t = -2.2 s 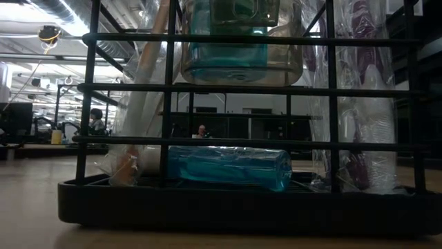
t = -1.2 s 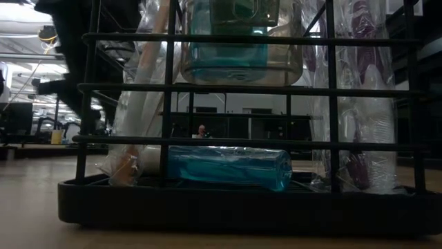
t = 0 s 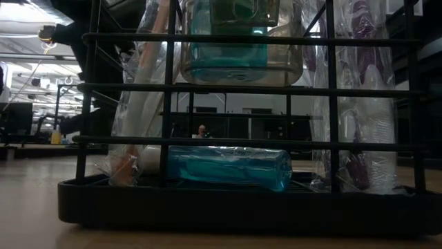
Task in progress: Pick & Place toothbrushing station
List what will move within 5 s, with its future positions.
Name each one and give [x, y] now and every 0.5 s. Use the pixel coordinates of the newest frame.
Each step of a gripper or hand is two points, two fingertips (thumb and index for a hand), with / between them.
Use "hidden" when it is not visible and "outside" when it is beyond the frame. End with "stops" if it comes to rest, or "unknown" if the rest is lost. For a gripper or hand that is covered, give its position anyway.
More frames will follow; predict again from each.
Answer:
wrapped orange and white toothbrush: hidden [160, 111] [150, 59] [156, 39] [161, 57] [155, 72] [150, 86] stops
robot's left gripper: [143, 158]/[148, 156] [205, 75]/[206, 75] outside outside outside outside outside outside [139, 72]/[147, 60] [141, 100]/[143, 85] [149, 134]/[140, 127]

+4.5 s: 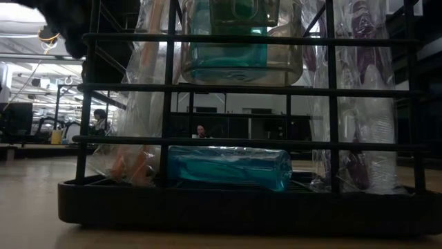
orange and white toothbrush: hidden hidden hidden hidden hidden hidden hidden [199, 127] [131, 61] hidden hidden
robot's left gripper: [141, 100]/[143, 85] [149, 134]/[140, 127] [187, 148]/[181, 145] [175, 152]/[165, 148] [173, 178]/[160, 180] [187, 186]/[179, 189] [183, 183]/[183, 183] [132, 112]/[131, 111] outside outside outside

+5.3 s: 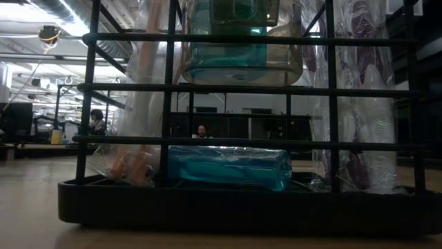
human hand: outside outside outside [133, 24]/[151, 14] [193, 6]/[207, 3] [193, 7]/[207, 6] outside outside outside outside outside

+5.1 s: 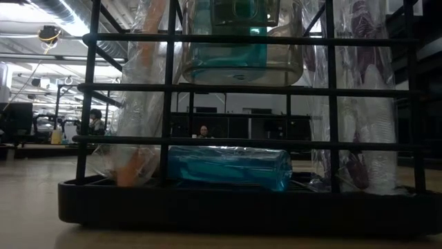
wrapped orange and white toothbrush: [142, 83] [139, 83] [137, 83] [131, 85] [131, 85] [131, 85] [131, 85] [131, 85] [135, 86] stops
orange and white toothbrush: hidden hidden [150, 6] [133, 19] [133, 29] [133, 29] [137, 30] [149, 31] [116, 118] [109, 135] [109, 135]
robot's left gripper: outside outside outside outside outside outside outside outside outside outside [103, 9]/outside

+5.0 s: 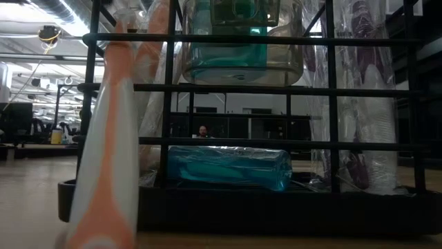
robot's left gripper: [103, 9]/outside outside outside outside [129, 15]/[127, 7] [126, 58]/[126, 55] [126, 61]/[126, 59] [126, 61]/[126, 59] [126, 61]/[126, 59] [126, 61]/[126, 59] [114, 56]/[102, 51]
robot's right gripper: outside outside outside outside outside/[357, 20] [362, 43]/[345, 61] [360, 86]/[348, 99] [369, 64]/[349, 73] [349, 74]/[338, 82] [344, 84]/[336, 91] [344, 83]/[335, 90]

